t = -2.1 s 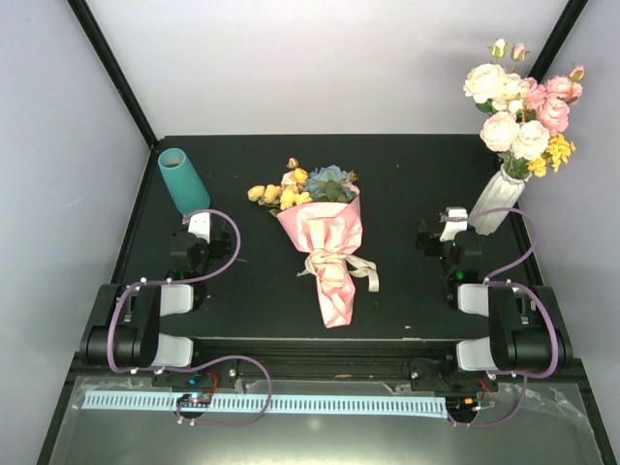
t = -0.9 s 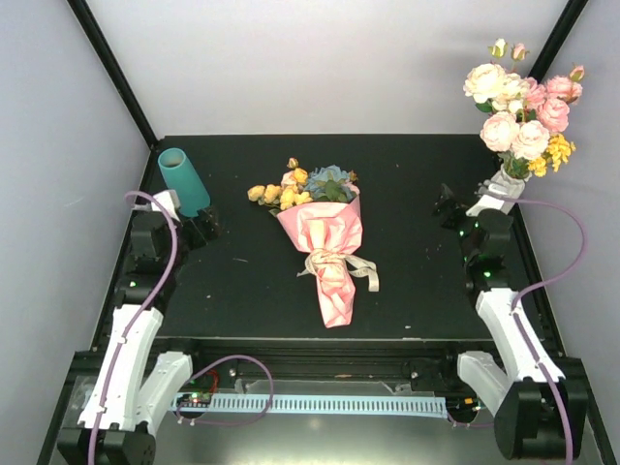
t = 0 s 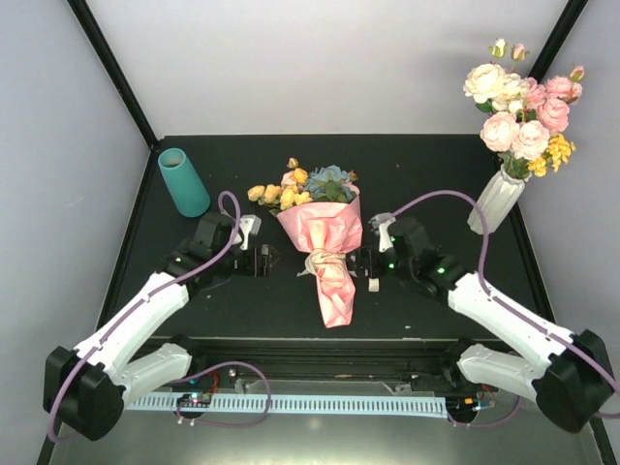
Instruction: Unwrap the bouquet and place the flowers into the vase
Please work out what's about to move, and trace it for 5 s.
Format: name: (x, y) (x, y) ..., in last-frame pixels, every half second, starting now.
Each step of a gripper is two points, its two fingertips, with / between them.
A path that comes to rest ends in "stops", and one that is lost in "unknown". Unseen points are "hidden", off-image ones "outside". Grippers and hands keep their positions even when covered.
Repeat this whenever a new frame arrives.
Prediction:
robot's left gripper: (260, 257)/(283, 258) (260, 267)/(281, 269) (260, 268)/(280, 270) (260, 268)/(280, 270) (270, 265)/(286, 270) (285, 263)/(299, 272) (301, 269)/(313, 278) (309, 271)/(319, 278) (317, 269)/(322, 272) (318, 270)/(319, 271) (313, 271)/(313, 272)
robot's right gripper: (347, 255)/(374, 249) (338, 268)/(356, 263) (336, 270)/(343, 268) (339, 279)/(345, 278) (340, 243)/(340, 243) (342, 218)/(342, 218) (345, 215)/(345, 215) (357, 230)/(357, 230) (359, 236)/(359, 236) (355, 240)/(364, 240) (348, 268)/(377, 267)

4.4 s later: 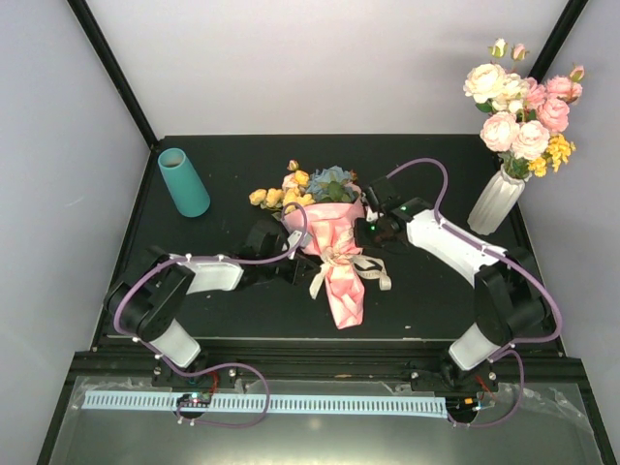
pink-wrapped bouquet: (323, 232) (322, 233) (322, 234) (317, 236) (305, 242) (293, 247) (293, 246) (293, 246) (298, 241) (306, 235) (317, 228)
cream ribbon: (349, 265) (345, 266) (341, 266) (336, 267) (330, 268) (324, 268) (324, 268) (324, 268) (321, 264) (318, 259) (320, 254)
robot's left gripper: (319, 270)/(320, 270) (313, 271)/(313, 271) (312, 273)/(312, 274) (311, 275)/(312, 275) (293, 274)/(293, 275) (277, 285)/(289, 289) (287, 290)/(302, 296) (301, 293)/(311, 295) (298, 288)/(299, 288) (267, 272)/(268, 272) (257, 257)/(257, 257)
robot's right gripper: (359, 240)/(361, 240) (348, 262)/(376, 260) (340, 286)/(367, 285) (331, 294)/(349, 294) (339, 293)/(351, 294) (343, 290)/(345, 290) (345, 288)/(345, 288) (344, 288)/(344, 288) (347, 286)/(348, 286) (358, 278)/(358, 278) (369, 272)/(369, 272)

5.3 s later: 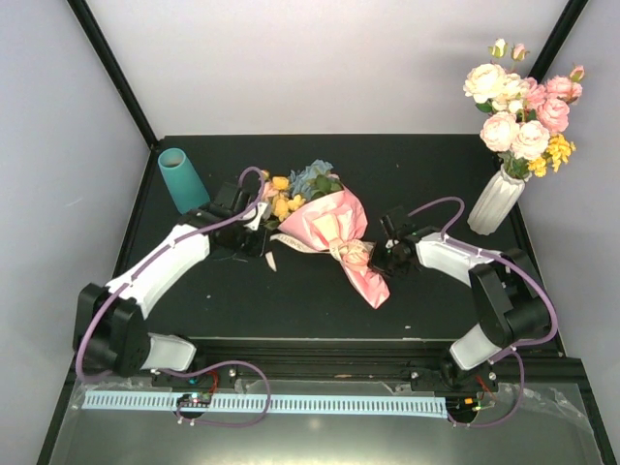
pink-wrapped bouquet: (325, 224) (321, 218) (318, 211) (318, 210) (316, 209) (314, 208) (309, 209) (293, 212) stops
cream ribbon: (327, 250) (319, 244) (305, 237) (289, 231) (281, 247) (274, 262) (266, 264) (246, 264) stops
robot's left gripper: (270, 249)/(271, 249) (247, 237)/(248, 237) (213, 234)/(214, 234) (168, 224)/(169, 224) (121, 232)/(142, 224) (129, 244)/(172, 225) (190, 231)/(224, 220) (204, 228)/(235, 220) (217, 230)/(247, 229) (221, 237)/(251, 237) (218, 244)/(248, 244)
robot's right gripper: (374, 269)/(374, 269) (362, 268)/(362, 268) (358, 263)/(358, 263) (356, 261)/(356, 261) (356, 262)/(356, 262) (344, 251)/(355, 260) (338, 262)/(356, 271) (288, 284)/(305, 284) (320, 276)/(343, 259) (309, 258)/(326, 242) (301, 257)/(314, 245)

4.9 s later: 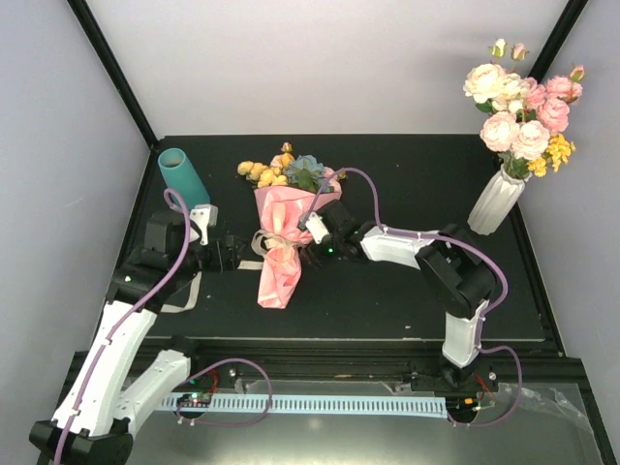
pink-wrapped bouquet: (290, 213) (290, 213) (290, 213) (290, 213) (290, 213) (290, 213) (290, 213) (290, 213) (296, 216) (303, 219) (304, 220)
cream ribbon: (244, 264) (244, 264) (244, 264) (254, 256) (267, 246) (287, 244) (307, 241) (290, 249) (290, 254) stops
robot's left gripper: (218, 244)/(248, 244) (221, 244)/(250, 244) (221, 244)/(250, 244) (223, 253)/(251, 252) (221, 256)/(250, 256) (223, 254)/(252, 255) (229, 256)/(257, 256) (242, 254)/(267, 257) (263, 278)/(281, 278) (295, 277)/(311, 284) (239, 262)/(264, 266)
robot's right gripper: (301, 257)/(314, 245) (303, 252)/(308, 248) (308, 254)/(308, 254) (313, 230)/(313, 230) (351, 197)/(351, 197) (418, 192)/(418, 192) (444, 207)/(464, 212) (403, 219)/(446, 220) (387, 227)/(426, 224) (387, 238)/(425, 234) (326, 248)/(361, 236)

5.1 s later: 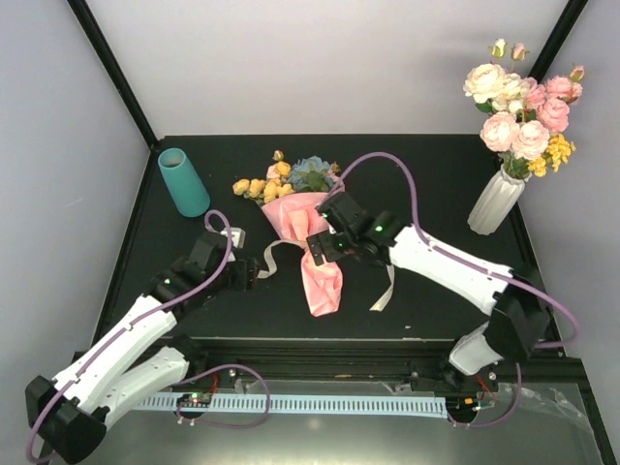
robot's left gripper: (232, 263)/(259, 266) (228, 265)/(256, 267) (231, 267)/(259, 269) (245, 267)/(267, 271) (270, 261)/(285, 267) (288, 252)/(297, 261) (302, 252)/(307, 257) (313, 244)/(316, 248) (313, 250)/(317, 255) stops
robot's right gripper: (312, 248)/(346, 234) (297, 267)/(330, 254) (303, 276)/(336, 265) (319, 279)/(327, 277) (320, 273)/(320, 273) (325, 271)/(326, 271) (326, 276)/(327, 276) stops

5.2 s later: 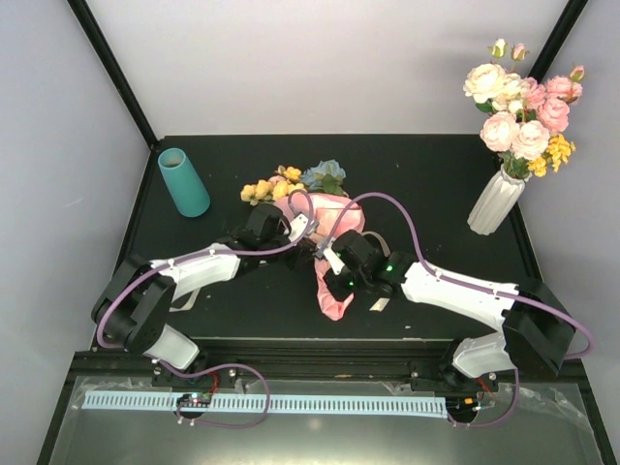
robot's left gripper: (319, 250)/(319, 250) (311, 242)/(312, 243) (304, 241)/(304, 242) (294, 245)/(299, 248) (292, 251)/(305, 257) (309, 240)/(319, 244) (312, 248)/(321, 251) (316, 250)/(321, 252) (320, 255)/(320, 255) (292, 238)/(292, 238) (249, 237)/(250, 237)
robot's right gripper: (324, 279)/(324, 279) (325, 274)/(325, 274) (333, 268)/(333, 267) (337, 268)/(337, 268) (336, 273)/(336, 273) (335, 272)/(335, 272) (335, 272)/(335, 271) (335, 272)/(335, 272) (335, 272)/(335, 272) (342, 269)/(342, 269) (344, 266)/(344, 265)

